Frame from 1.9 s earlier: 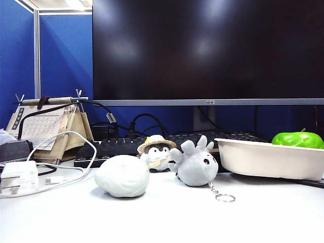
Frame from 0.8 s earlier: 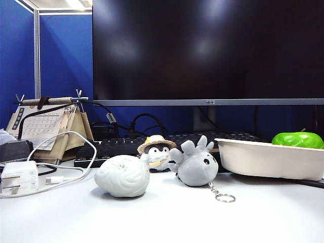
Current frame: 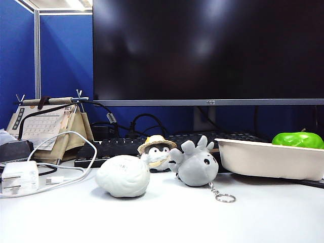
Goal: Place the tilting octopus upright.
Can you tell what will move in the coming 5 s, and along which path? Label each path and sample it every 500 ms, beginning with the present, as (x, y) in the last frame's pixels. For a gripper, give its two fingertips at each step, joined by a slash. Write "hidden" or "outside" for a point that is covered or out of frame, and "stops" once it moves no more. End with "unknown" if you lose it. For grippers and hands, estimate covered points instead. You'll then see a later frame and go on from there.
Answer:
robot's left gripper: outside outside outside (112, 26)/(112, 26) (119, 46)/(119, 46) (134, 95)/(137, 92) (158, 108)/(161, 105) (179, 109)/(186, 103) (166, 152)/(188, 143) (177, 138)/(194, 133) (177, 134)/(192, 135)
robot's right gripper: outside outside outside (242, 67)/(242, 67) (228, 124)/(228, 124) (224, 130)/(224, 130) (220, 127)/(220, 127) (218, 124)/(218, 124) (217, 123)/(217, 123) (216, 121)/(216, 121) (213, 118)/(213, 118)

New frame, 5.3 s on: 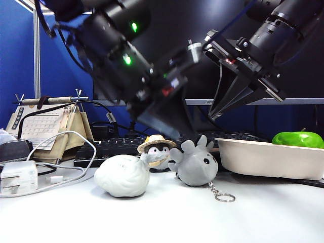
grey octopus plush keychain: (195, 163) (195, 163) (195, 163) (195, 163) (195, 163) (195, 164) (195, 158) (193, 137) (188, 95) (200, 72) (202, 69)
robot's left gripper: (183, 138)/(198, 139) (190, 148)/(205, 150) (195, 143)/(205, 145) (195, 143)/(206, 145) (196, 142)/(207, 143) (196, 164)/(207, 167) (202, 165)/(202, 165) (201, 137)/(202, 137) (192, 90)/(193, 90) (205, 66)/(206, 64) (207, 63)/(208, 61)
robot's right gripper: (211, 116)/(211, 116) (210, 115)/(210, 115) (211, 115)/(211, 115) (243, 99)/(243, 99) (247, 97)/(247, 97) (247, 97)/(247, 97) (246, 97)/(246, 97) (246, 96)/(246, 96) (237, 89)/(237, 89) (226, 76)/(234, 86) (231, 75)/(239, 86)

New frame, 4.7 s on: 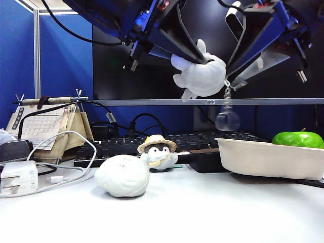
grey octopus plush keychain: (200, 72) (204, 67) (207, 61) (212, 54) (218, 46) (192, 75) (187, 84) (201, 72) (205, 72) (209, 80) (221, 91)
robot's left gripper: (206, 65)/(206, 64) (207, 61)/(208, 60) (212, 51)/(213, 50) (216, 44)/(217, 42) (221, 31)/(222, 29) (192, 76)/(193, 75) (199, 72)/(200, 71) (208, 57)/(209, 55) (210, 54)/(211, 52) (202, 72)/(228, 17) (152, 73)/(182, 40)
robot's right gripper: (225, 73)/(232, 83) (233, 76)/(241, 87) (231, 75)/(238, 86) (231, 75)/(238, 86) (233, 80)/(240, 89) (238, 82)/(247, 95) (226, 66)/(240, 90) (219, 49)/(230, 77) (223, 60)/(223, 61) (224, 64)/(225, 65) (237, 78)/(238, 79)

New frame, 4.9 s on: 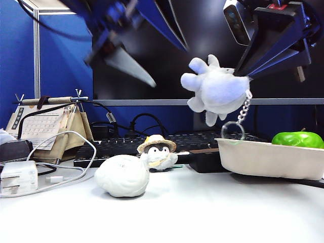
grey octopus plush keychain: (217, 90) (255, 105) (293, 121) (320, 145) (323, 183) (323, 190) (313, 192) (308, 193) stops
robot's left gripper: (155, 81)/(186, 48) (136, 21)/outside outside outside outside outside outside outside outside outside outside
robot's right gripper: (236, 78)/(236, 79) (273, 78)/(274, 78) outside outside outside outside (310, 164)/outside (267, 122)/(295, 133) outside outside outside

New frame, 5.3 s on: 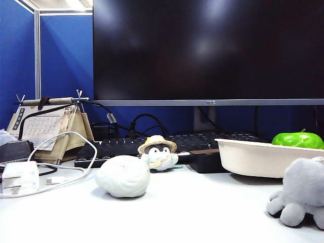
robot's left gripper: outside outside (98, 12)/(98, 11) (105, 32)/(105, 32) (105, 31)/(105, 31) (81, 2)/(81, 1) outside outside outside outside outside

